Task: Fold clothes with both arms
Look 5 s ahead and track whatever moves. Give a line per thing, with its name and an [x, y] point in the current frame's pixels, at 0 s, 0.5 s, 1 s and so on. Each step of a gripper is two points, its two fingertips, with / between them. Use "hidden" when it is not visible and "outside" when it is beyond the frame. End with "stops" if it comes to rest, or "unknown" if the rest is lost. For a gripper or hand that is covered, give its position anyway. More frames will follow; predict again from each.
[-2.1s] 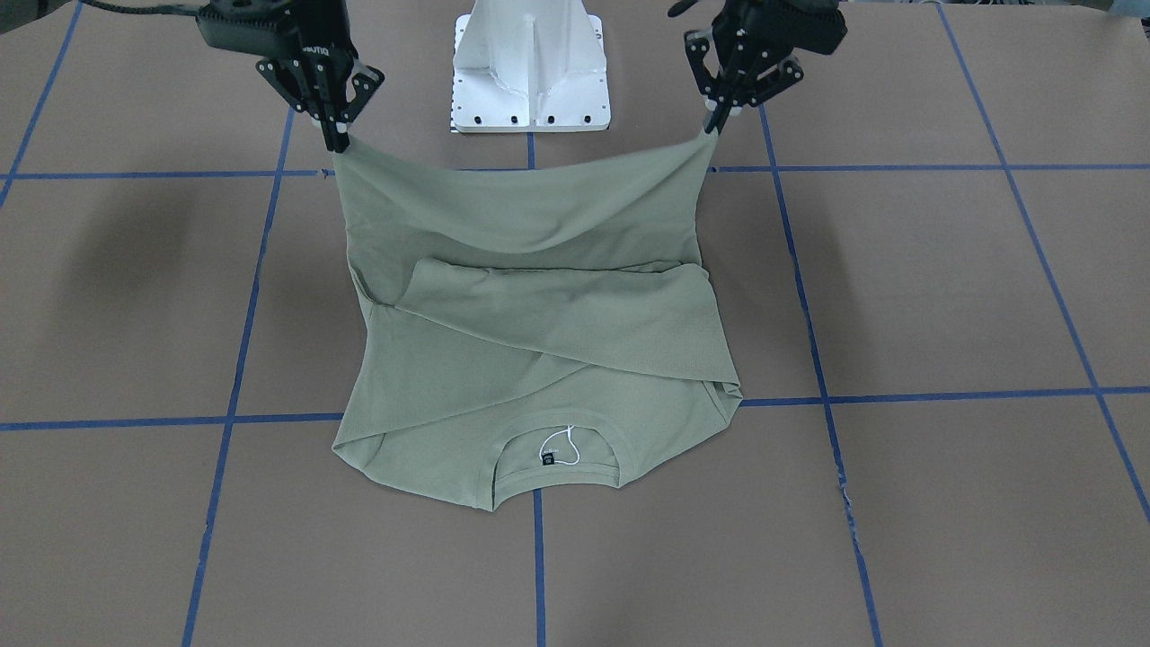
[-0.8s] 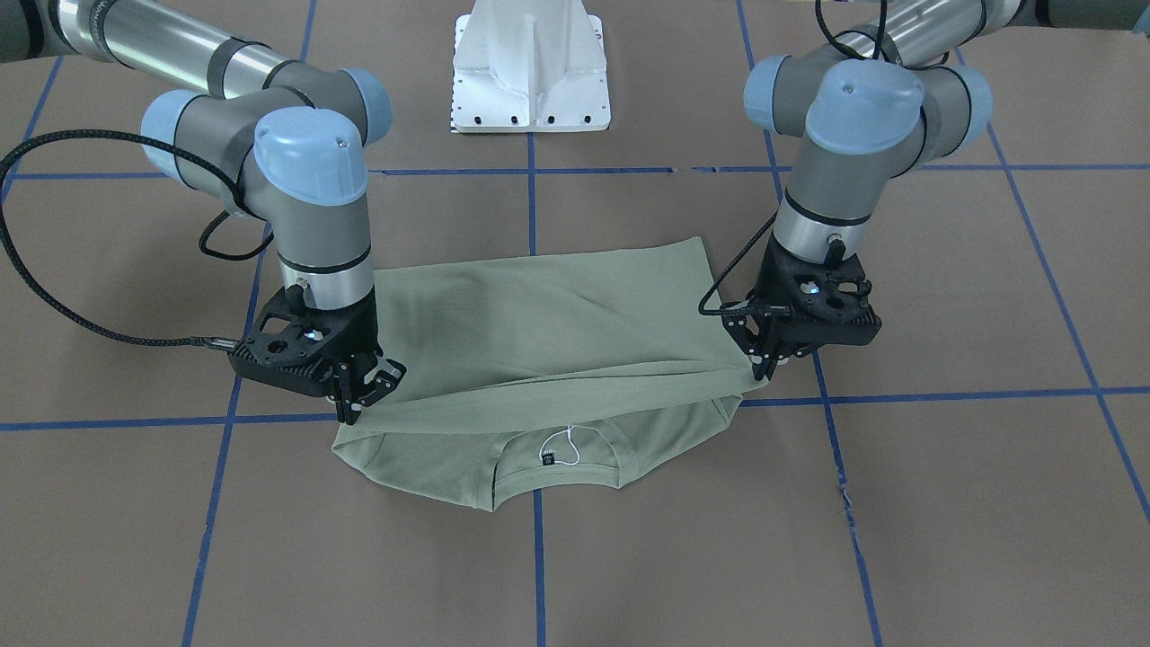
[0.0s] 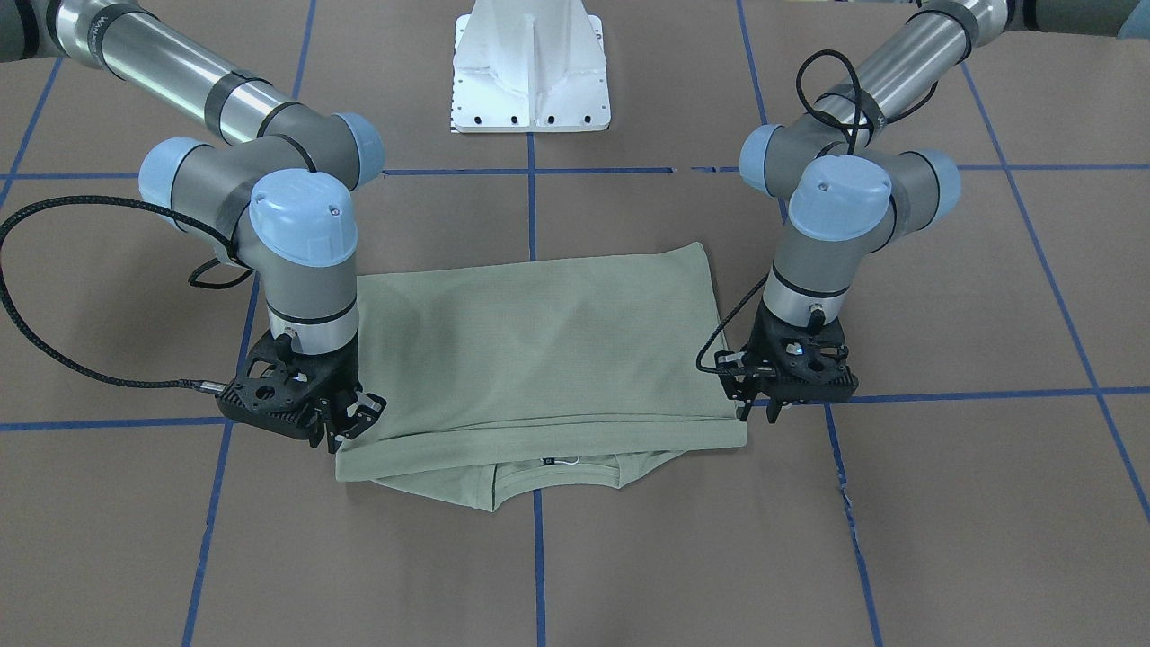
green shirt: [535, 370] [535, 370] [535, 370] [535, 370] [539, 371] [590, 386] [642, 400] [669, 421] [691, 444] [706, 460] [706, 460]
robot's left gripper: [768, 419]/[746, 418] [774, 358]/[709, 347] [729, 279]/[671, 270] [714, 264]/[668, 261] [690, 263]/[686, 263] [738, 280]/[737, 280] [842, 383]/[840, 383] [895, 536]/[894, 535] [928, 571]/[903, 567] [964, 520]/[884, 500] [959, 498]/[881, 476]
robot's right gripper: [331, 445]/[323, 443] [355, 433]/[286, 425] [342, 409]/[262, 406] [341, 406]/[262, 404] [340, 406]/[261, 404] [340, 406]/[260, 404] [340, 406]/[261, 403] [342, 404]/[264, 401] [393, 397]/[317, 396] [528, 429]/[459, 423] [572, 433]/[529, 429]

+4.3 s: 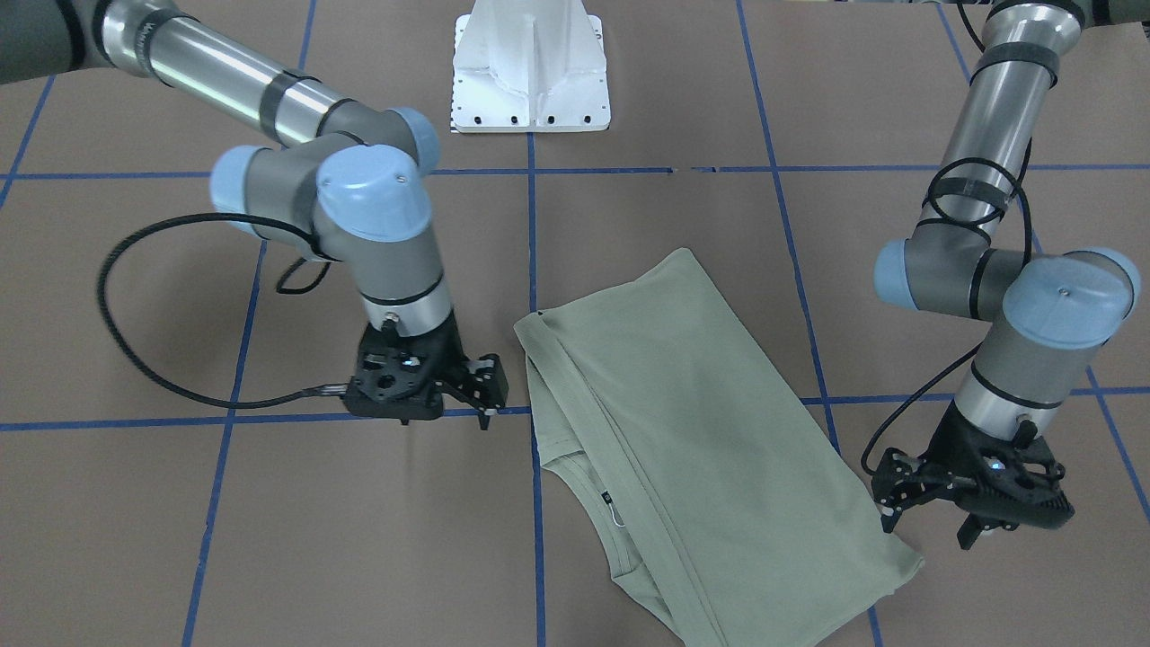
green shirt: [706, 460] [706, 460] [706, 460] [706, 460] [706, 460] [706, 460] [706, 460] [628, 424] [547, 385] [538, 378] [529, 371]
robot's left gripper: [955, 540]/[889, 524] [960, 500]/[882, 479] [955, 495]/[877, 474] [949, 493]/[873, 472] [949, 491]/[873, 470] [950, 491]/[874, 470] [951, 489]/[875, 468] [947, 487]/[872, 467] [943, 486]/[868, 465] [931, 482]/[857, 461] [923, 480]/[849, 458]
robot's right gripper: [492, 426]/[422, 421] [570, 431]/[519, 426] [568, 432]/[530, 428] [562, 429]/[526, 425] [557, 427]/[526, 424] [548, 427]/[532, 426] [540, 417]/[539, 417] [477, 348]/[476, 348] [419, 264]/[418, 264] [414, 257]/[391, 256] [478, 261]/[417, 263]

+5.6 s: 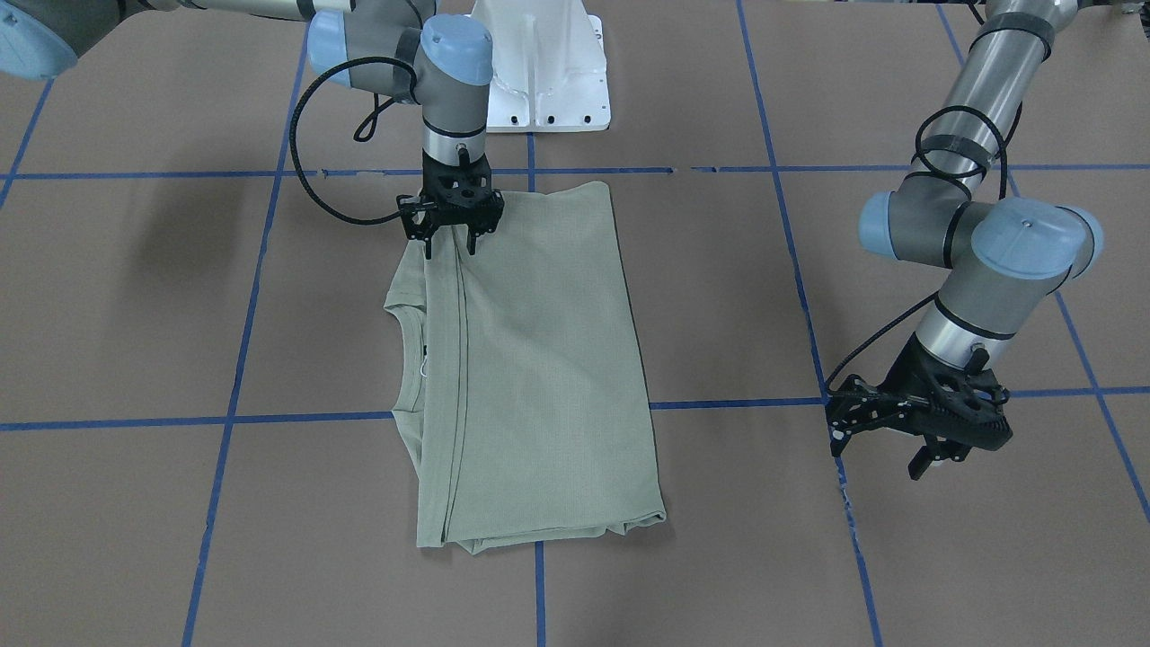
robot's left gripper: [909, 475]/[837, 454] [889, 468]/[819, 447] stops
robot's right gripper: [470, 252]/[429, 256] [456, 244]/[422, 247] [452, 240]/[432, 241] [458, 232]/[436, 234] [454, 232]/[434, 234] [442, 237]/[435, 237] [421, 233]/[420, 233] [387, 229]/[386, 229] [396, 228]/[367, 224] [436, 239]/[372, 240] [447, 286]/[383, 291]

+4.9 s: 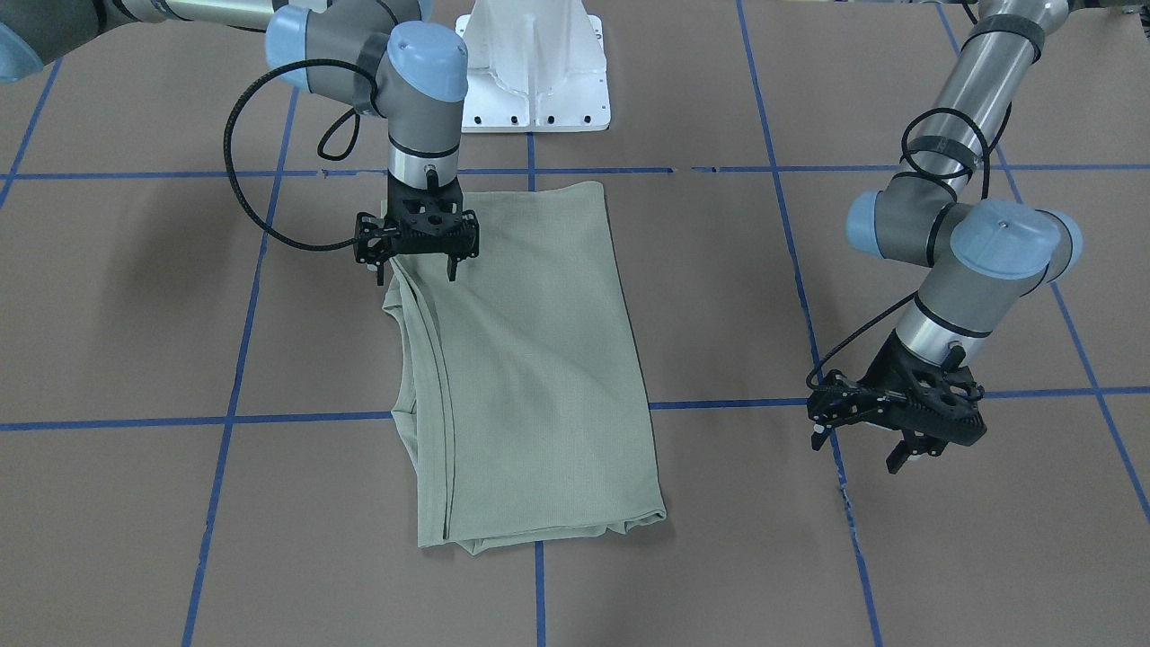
green shirt: [523, 365] [523, 365] [523, 365] [523, 365] [523, 365] [523, 365] [523, 365] [523, 365] [512, 369] [496, 375] [483, 379]
robot's left gripper: [885, 468]/[816, 447] [885, 468]/[816, 446] [884, 467]/[815, 445] [879, 465]/[810, 443] [878, 465]/[809, 442] [874, 464]/[805, 441] [867, 462]/[798, 436] [867, 459]/[798, 432] [867, 459]/[798, 431] [863, 456]/[795, 428] [852, 448]/[787, 419]
robot's right gripper: [447, 279]/[383, 283] [439, 303]/[377, 306] [419, 312]/[356, 315] [360, 332]/[294, 333] [351, 347]/[281, 349] [428, 363]/[356, 370] [443, 388]/[374, 395] [430, 395]/[363, 402] [406, 398]/[339, 406] [345, 422]/[273, 431] [320, 435]/[243, 444]

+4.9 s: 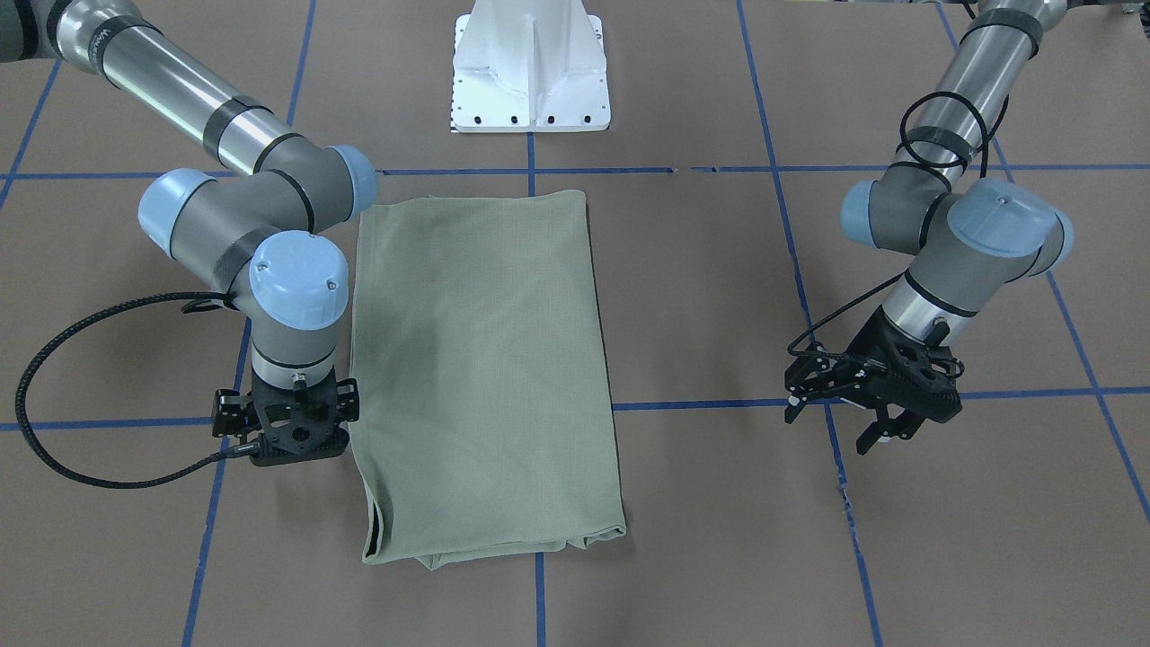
robot's left gripper: [854, 449]/[788, 420] [825, 418]/[760, 392] [740, 294]/[678, 272] [646, 228]/[595, 219] [611, 207]/[572, 205] [597, 205]/[566, 206] [591, 209]/[561, 210] [583, 205]/[553, 205] [581, 202]/[552, 203] [565, 205]/[563, 205] [563, 204]/[561, 203]
robot's right gripper: [324, 433]/[248, 442] [324, 424]/[243, 434] [317, 347]/[248, 352] [335, 278]/[278, 277] [353, 265]/[298, 265] [355, 263]/[299, 264] [355, 263]/[299, 263] [355, 263]/[299, 263] [356, 263]/[301, 263] [406, 252]/[360, 245] [446, 228]/[402, 212]

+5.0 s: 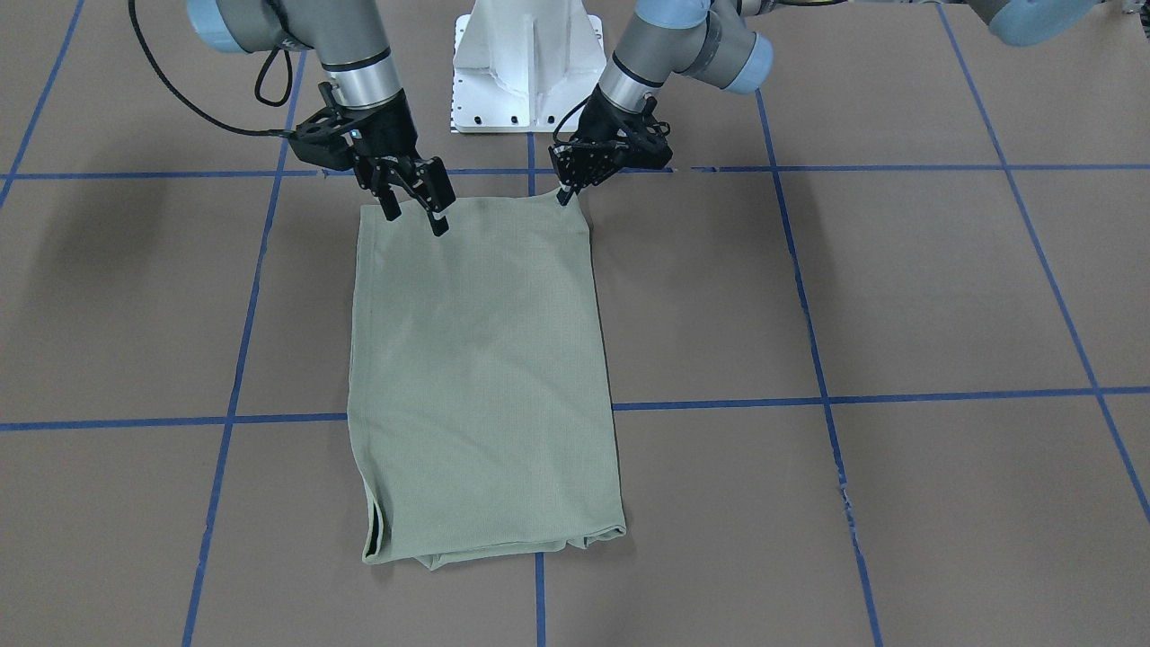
green shirt: [483, 379] [483, 379] [483, 379] [483, 379] [484, 379] [485, 378] [490, 340] [503, 246] [501, 232] [501, 265] [501, 298]
robot's left gripper: [563, 203]/[561, 203] [561, 202]/[559, 202] [561, 202]/[559, 202] [561, 202]/[559, 202] [562, 202]/[560, 202] [561, 201]/[559, 201] [567, 159]/[565, 159] [594, 74]/[591, 73] [590, 99]/[587, 98] [596, 207]/[593, 207] [592, 278]/[589, 278]
robot's right gripper: [446, 227]/[402, 211] [427, 227]/[382, 209] [425, 225]/[381, 207] [426, 227]/[385, 210] [435, 229]/[398, 214] [437, 229]/[425, 224] [434, 197]/[431, 195] [438, 97]/[435, 96] [442, 106]/[439, 105] [454, 212]/[451, 211] [461, 275]/[457, 273]

